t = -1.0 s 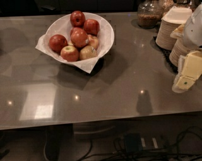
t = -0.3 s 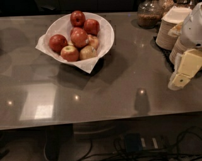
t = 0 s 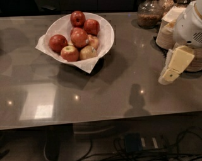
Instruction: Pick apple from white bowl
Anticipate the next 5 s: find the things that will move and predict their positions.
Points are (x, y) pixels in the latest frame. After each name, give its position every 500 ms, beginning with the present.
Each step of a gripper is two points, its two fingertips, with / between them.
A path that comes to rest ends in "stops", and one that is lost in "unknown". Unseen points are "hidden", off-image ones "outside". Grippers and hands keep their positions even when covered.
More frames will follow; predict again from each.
robot gripper: (163, 82)/(162, 30) (142, 72)/(147, 26) (122, 65)/(130, 22) (104, 60)/(115, 18) (97, 56)/(108, 15) (92, 53)/(104, 14) (83, 49)/(97, 15) (74, 45)/(90, 17) (71, 44)/(86, 19) (70, 44)/(84, 22) (70, 44)/(83, 25)

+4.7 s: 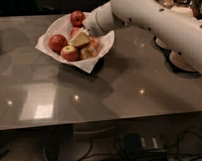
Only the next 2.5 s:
robot gripper: (70, 44)/(83, 23) (70, 44)/(83, 25) (71, 45)/(82, 27) (71, 45)/(82, 28) (71, 44)/(82, 27) (70, 44)/(81, 26)

